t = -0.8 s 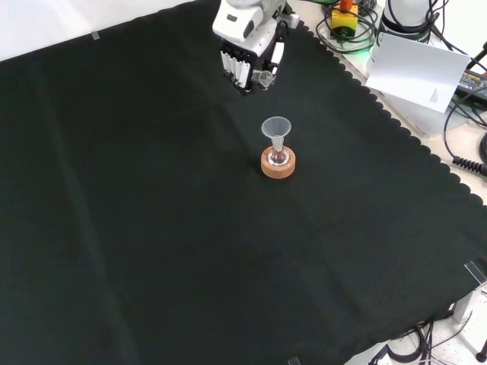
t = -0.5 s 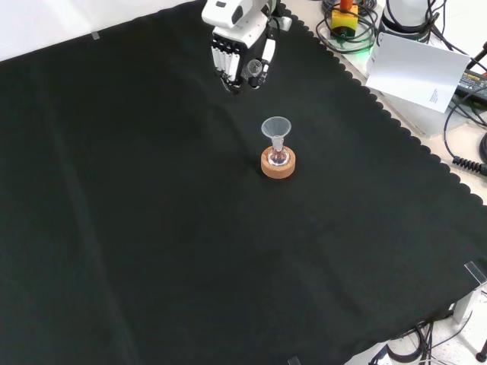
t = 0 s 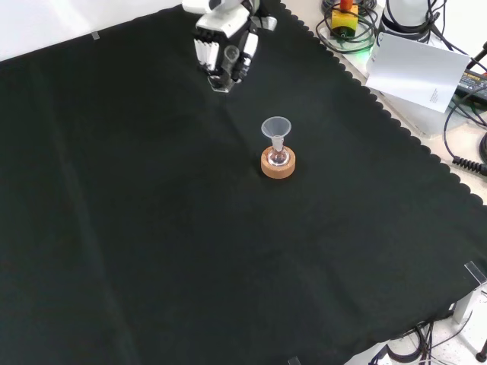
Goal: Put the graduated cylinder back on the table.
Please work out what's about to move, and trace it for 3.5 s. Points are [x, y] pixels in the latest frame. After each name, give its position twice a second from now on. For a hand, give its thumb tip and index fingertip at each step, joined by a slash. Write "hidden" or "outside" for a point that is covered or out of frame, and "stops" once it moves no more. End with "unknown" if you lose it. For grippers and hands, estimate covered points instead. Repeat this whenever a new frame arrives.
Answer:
clear graduated cylinder: [226, 70] [204, 70] [188, 116] [180, 131] [180, 139] [178, 145] [177, 147] [175, 148]
robot hand: [237, 79]/[218, 82] [214, 79]/[196, 81] [199, 123]/[180, 127] [189, 138]/[173, 140] [189, 146]/[172, 148] [187, 151]/[170, 153] [187, 154]/[166, 157] [189, 149]/[158, 151]

